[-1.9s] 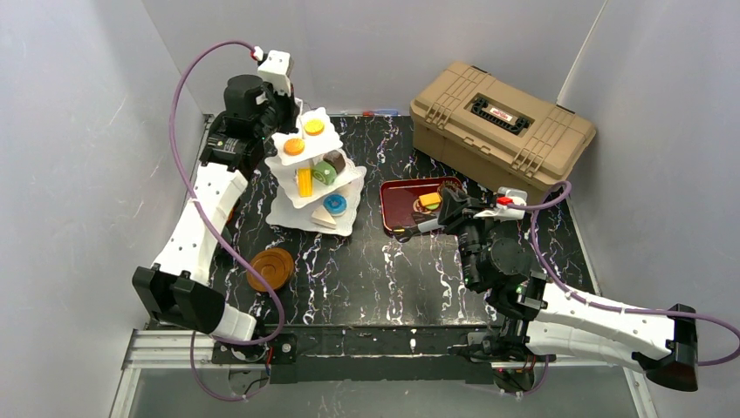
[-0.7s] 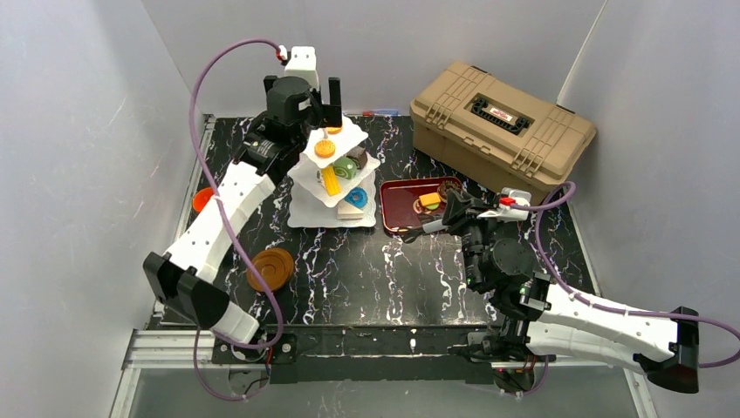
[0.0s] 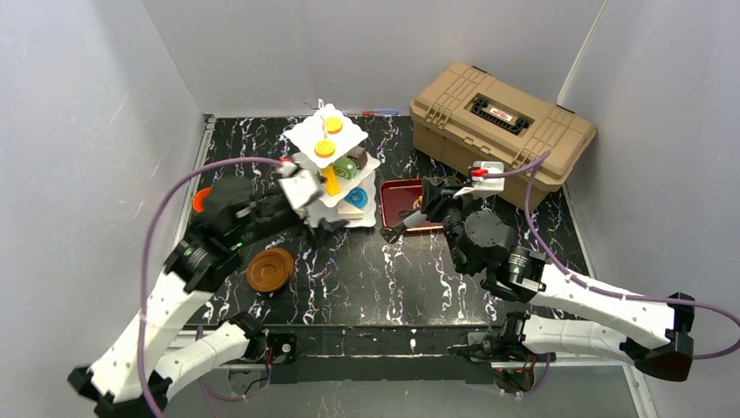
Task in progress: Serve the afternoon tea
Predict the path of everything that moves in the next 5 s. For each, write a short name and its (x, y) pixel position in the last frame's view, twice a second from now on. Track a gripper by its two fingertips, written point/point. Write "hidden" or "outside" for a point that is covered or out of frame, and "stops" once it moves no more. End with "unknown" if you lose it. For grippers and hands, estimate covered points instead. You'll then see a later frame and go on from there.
metal serving tongs: (407, 223) (405, 220) hidden (393, 223) (389, 218) (389, 205) (386, 220) (381, 253) (379, 264) (386, 249) (399, 225)
robot's left gripper: (328, 179)/(350, 219) (391, 203)/(401, 245) (398, 210)/(399, 216) (392, 224)/(394, 231) (390, 226)/(392, 234) (379, 209)/(380, 210) (386, 228)/(386, 229) (372, 271)/(371, 273) (374, 277)/(373, 279) (373, 266)/(372, 268) (360, 206)/(368, 246)
robot's right gripper: (425, 177)/(437, 178) (418, 178)/(429, 179) (425, 176)/(435, 178) (414, 182)/(441, 184) (406, 183)/(433, 181) (390, 199)/(421, 190) (387, 214)/(415, 195) (404, 270)/(412, 229) (367, 278)/(368, 236) (366, 255)/(367, 243) (387, 212)/(395, 206)

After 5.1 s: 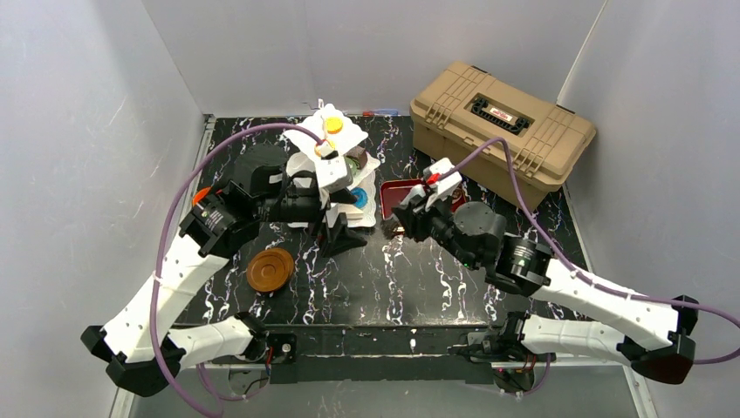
metal serving tongs: (401, 222) (418, 206) (428, 197) (428, 194) (428, 192) (430, 194) (432, 196) (434, 197) (434, 195) stops
robot's left gripper: (357, 201)/(368, 240) (326, 179)/(351, 210) (311, 177)/(341, 202) (300, 167)/(332, 189) (272, 138)/(309, 153) (271, 137)/(309, 151) (272, 141)/(309, 156) stops
robot's right gripper: (392, 206)/(401, 200) (434, 184)/(443, 183) (431, 172)/(441, 172) (426, 174)/(445, 173) (426, 169)/(442, 168) (427, 170)/(440, 169) (431, 173)/(442, 172) (434, 172)/(444, 170) (430, 172)/(441, 170) (440, 151)/(451, 152) (444, 152)/(455, 154)

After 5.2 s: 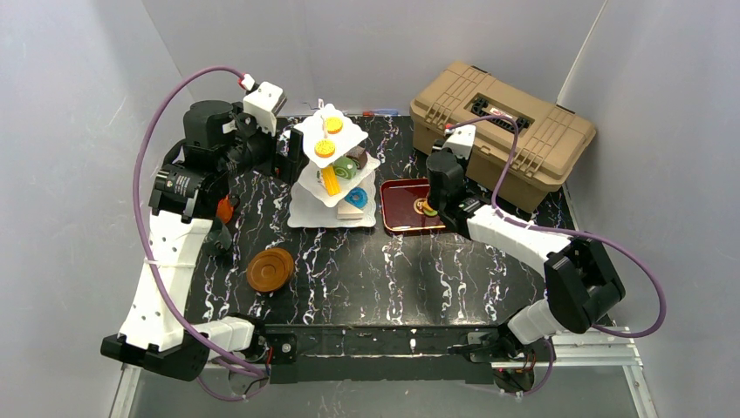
metal serving tongs: (435, 192) hidden hidden hidden (409, 183) (371, 198) (333, 213) (320, 219) (322, 218) (324, 215) (330, 213)
orange rectangular biscuit: (431, 202) hidden hidden hidden (404, 198) (367, 211) (331, 223) (314, 227) hidden hidden hidden
robot's left gripper: (272, 140)/(308, 158) (271, 140)/(308, 158) (270, 139)/(307, 158) (270, 139)/(307, 157) (258, 133)/(296, 146) (253, 136)/(290, 146) (248, 135)/(287, 145) (250, 139)/(287, 151) (254, 145)/(290, 157) stops
robot's right gripper: (444, 153)/(456, 156) (440, 155)/(453, 157) (438, 157)/(450, 159) (438, 151)/(448, 153) (404, 161)/(416, 161) (345, 189)/(356, 186) (311, 188)/(322, 184) (312, 187)/(323, 184) (308, 202)/(318, 196) (303, 201)/(313, 196) (311, 206)/(323, 200)

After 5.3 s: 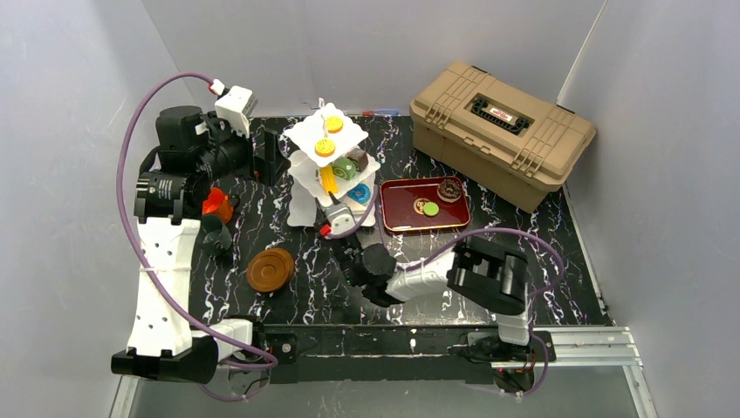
metal serving tongs: (334, 211) (364, 209) (430, 189) (437, 185) (435, 185) (433, 185) (431, 185) (433, 185) (436, 185) (399, 150) (373, 125)
green macaron: (431, 209) (431, 209) (431, 209) (431, 209) (431, 209) (431, 209) (431, 209) (429, 209) (429, 210) (394, 176) (370, 149)
robot's right gripper: (317, 196)/(328, 191) (354, 188)/(366, 185) (434, 154)/(446, 154) (443, 163)/(454, 163) (437, 160)/(447, 160) (434, 161)/(447, 161) (432, 156)/(446, 156) (433, 157)/(443, 157) (432, 154)/(443, 154) (387, 116)/(399, 114) (367, 65)/(379, 62)

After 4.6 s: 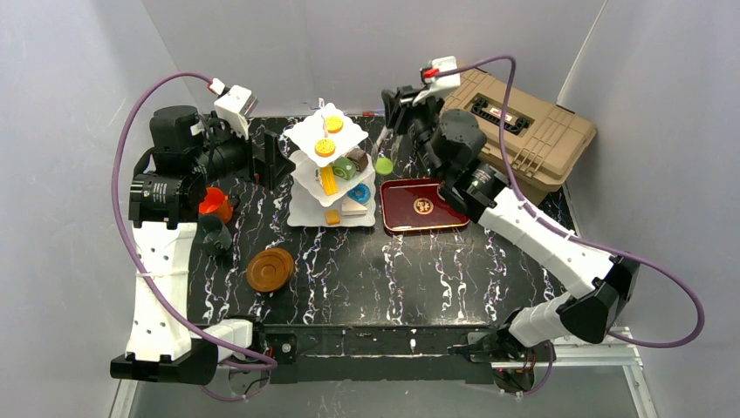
metal serving tongs: (388, 141) (368, 124) (361, 114) (358, 111) (355, 110) (352, 109) (371, 109) (395, 119) (437, 180) (436, 187) (424, 199)
green macaron: (384, 166) (365, 148) (358, 138) (355, 135) (352, 133) stops
robot's left gripper: (261, 148)/(295, 163) (261, 149)/(295, 164) (260, 151)/(294, 167) (260, 152)/(294, 168) (259, 152)/(293, 168) (259, 152)/(293, 168) (259, 152)/(293, 168) (259, 152)/(293, 168) (266, 159)/(298, 177) (323, 211)/(342, 236) (392, 200)/(408, 232)
robot's right gripper: (384, 91)/(396, 89) (359, 68)/(371, 65) (356, 57)/(368, 55) (351, 40)/(364, 39) (344, 49)/(356, 48) (344, 49)/(357, 48) (345, 47)/(358, 45) (399, 56)/(412, 55) (434, 146)/(445, 145) stops

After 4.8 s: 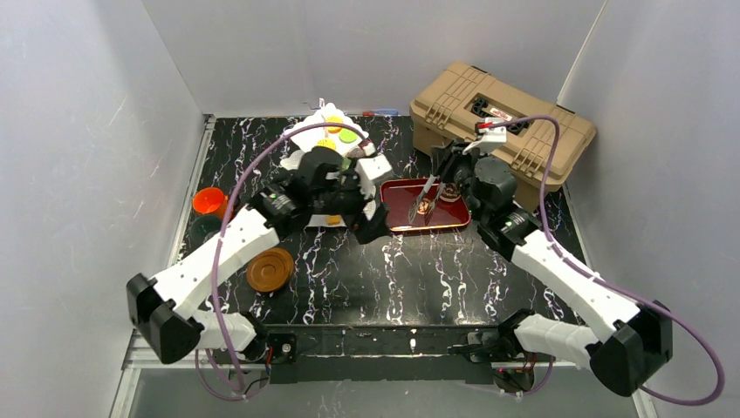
metal serving tongs: (425, 197) (422, 203) (418, 209) (410, 212) (405, 212) (403, 212) (416, 203) (433, 191) (441, 187) stops
robot's left gripper: (374, 200)/(391, 231) (403, 198)/(420, 228) (409, 209)/(414, 217) (404, 208)/(409, 215) (403, 203)/(407, 210) (405, 196)/(410, 203) (401, 187)/(414, 210) (386, 179)/(407, 210) (355, 175)/(380, 201) (346, 173)/(372, 199) (341, 171)/(368, 196)
robot's right gripper: (433, 147)/(443, 147) (430, 152)/(438, 153) (428, 158)/(435, 159) (420, 167)/(444, 173) (415, 177)/(440, 184) (409, 183)/(426, 192) (416, 178)/(423, 184) (438, 162)/(454, 163) (442, 165)/(461, 163) (438, 161)/(459, 158) (437, 156)/(453, 153)

